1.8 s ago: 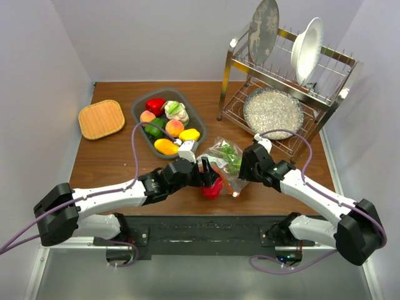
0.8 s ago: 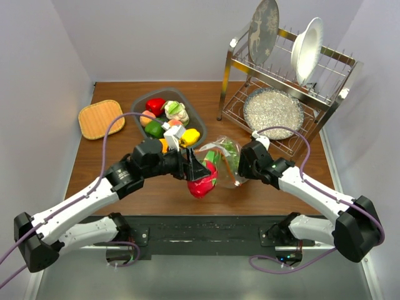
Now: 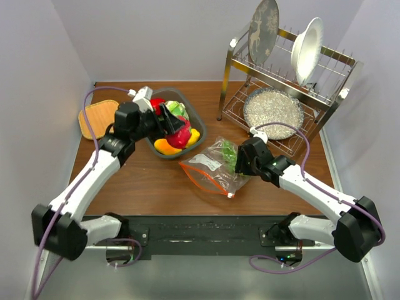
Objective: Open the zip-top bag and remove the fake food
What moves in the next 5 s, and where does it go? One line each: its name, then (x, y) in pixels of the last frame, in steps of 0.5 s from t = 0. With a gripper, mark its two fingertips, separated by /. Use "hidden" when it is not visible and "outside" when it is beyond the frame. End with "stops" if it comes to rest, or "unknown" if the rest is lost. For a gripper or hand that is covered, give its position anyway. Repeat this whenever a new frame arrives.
red dragon fruit: (179, 131) (162, 113) (160, 109) (159, 112) stops
robot's left gripper: (170, 126)/(183, 123) (154, 107)/(168, 102) (151, 105)/(166, 101) (149, 104)/(165, 99) (148, 105)/(165, 101) (174, 162)/(183, 162) (191, 177)/(193, 177) (208, 176)/(208, 175) (211, 185)/(211, 185) (213, 186)/(213, 186) (214, 184)/(214, 184)
robot's right gripper: (236, 167)/(247, 168) (234, 166)/(245, 166) (233, 165)/(245, 166) (231, 166)/(245, 166) (222, 166)/(237, 163) (203, 180)/(218, 171) (211, 174)/(211, 174) (206, 175)/(206, 175) (206, 175)/(211, 172) (241, 161)/(259, 161) (250, 159)/(268, 161)

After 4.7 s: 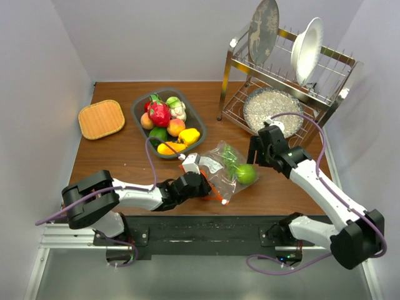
clear zip-top bag with orange zipper: (223, 172) (223, 172) (225, 172) (229, 176) (230, 177) (230, 177) (232, 177) (235, 179) (231, 178) stops
green apple: (246, 174) (246, 174) (247, 176) (248, 181) (249, 183) (248, 184) (246, 185) (242, 181) (232, 181) (225, 183) (213, 180)
bunch of green grapes: (231, 161) (231, 161) (232, 161) (235, 165) (236, 167) (235, 166) (234, 168) stops
robot's left gripper: (213, 185)/(213, 185) (215, 184)/(215, 184) (218, 183)/(221, 183) (222, 185)/(236, 189) (224, 187)/(237, 190) (225, 187)/(238, 191) (230, 186)/(245, 190) (231, 185)/(248, 190) (225, 186)/(241, 190) (220, 185)/(236, 190) (211, 177)/(227, 182)
robot's right gripper: (250, 158)/(268, 160) (250, 157)/(267, 160) (246, 164)/(256, 165) (248, 169)/(248, 169) (248, 166)/(265, 169) (247, 174)/(255, 176) (249, 177)/(249, 177) (247, 181)/(247, 181) (252, 180)/(252, 180) (255, 177)/(255, 177) (256, 177)/(256, 177)

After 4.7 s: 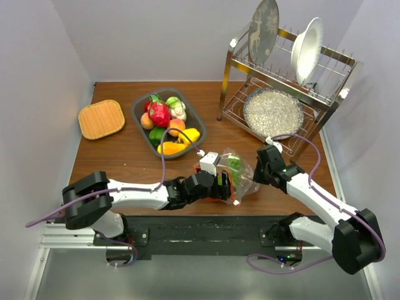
green apple: (223, 183) (209, 179) (187, 165) (176, 141) (172, 133) stops
robot's left gripper: (218, 183)/(234, 188) (205, 178)/(221, 183) (180, 168)/(197, 170) (163, 141)/(180, 138) (162, 140)/(181, 137) (160, 135)/(178, 133) (186, 169)/(190, 169) (205, 191)/(206, 191) (215, 189)/(217, 189) (219, 184)/(231, 187) (223, 184)/(232, 186)
robot's right gripper: (255, 177)/(255, 177) (257, 176)/(257, 176) (258, 175)/(258, 175) (258, 174)/(258, 174) (257, 173)/(257, 173) (257, 174)/(257, 174) (250, 164)/(264, 166) (240, 158)/(254, 160) (235, 160)/(245, 161) (239, 170)/(239, 170) (240, 160)/(252, 162)

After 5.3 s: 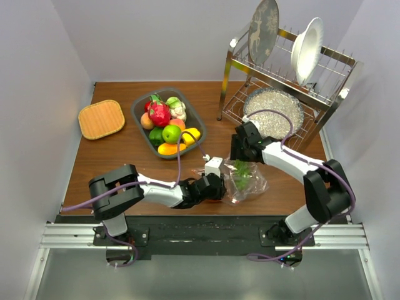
clear zip-top bag with orange zipper: (234, 178) (235, 177) (233, 179) (240, 178) (244, 178) (249, 178) (251, 177) (249, 175) (246, 176) (241, 174) (238, 174)
bunch of green grapes: (241, 174) (240, 172) (241, 177) (244, 176) (246, 176) (249, 176) (251, 176) (252, 174) (252, 174) hidden hidden
robot's left gripper: (221, 188)/(225, 190) (224, 194)/(224, 194) (219, 193)/(223, 195) (229, 179)/(242, 183) (230, 176)/(247, 182) (240, 175)/(254, 180) (246, 176)/(250, 177) (229, 174)/(239, 176) (231, 173)/(247, 178) (229, 171)/(244, 175) (231, 170)/(238, 172)
robot's right gripper: (234, 157)/(248, 157) (242, 151)/(242, 151) (236, 156)/(248, 157) (249, 168)/(250, 168) (246, 171)/(246, 171) (249, 167)/(249, 167) (253, 164)/(253, 164) (258, 165)/(260, 166) (260, 173)/(260, 173) (245, 176)/(245, 176) (246, 174)/(246, 174)

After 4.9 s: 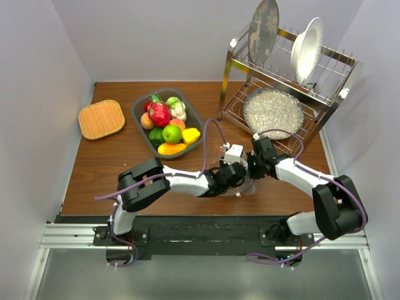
clear zip-top bag with orange zipper: (239, 173) (232, 176) (230, 180) (229, 182) (228, 181) (230, 181) (233, 180) (235, 179) stops
bunch of green grapes: hidden (230, 179) (232, 179) (233, 179) (231, 181) (228, 181) (222, 179) (216, 176) (204, 170) (191, 144) (193, 132)
robot's left gripper: (231, 170)/(239, 173) (226, 175)/(231, 176) (223, 179)/(228, 180) (225, 180)/(229, 182) (222, 184)/(227, 186) (221, 181)/(226, 182) (217, 175)/(222, 176) (210, 171)/(215, 172) (196, 165)/(201, 165) (184, 143)/(189, 143) (186, 124)/(191, 123)
robot's right gripper: (244, 176)/(244, 176) (251, 165)/(252, 165) (236, 159)/(248, 161) (237, 163)/(237, 163) (243, 162)/(243, 162) (248, 160)/(248, 160) (253, 161)/(253, 161) (258, 165)/(258, 165) stops

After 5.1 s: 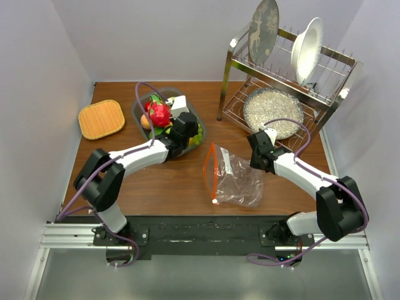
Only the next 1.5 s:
robot's left gripper: (186, 124)/(192, 123) (176, 115)/(194, 113) (184, 114)/(204, 115) (178, 158)/(199, 163)
robot's right gripper: (257, 163)/(257, 163) (258, 163)/(258, 163) (252, 159)/(268, 162) (242, 161)/(263, 163)

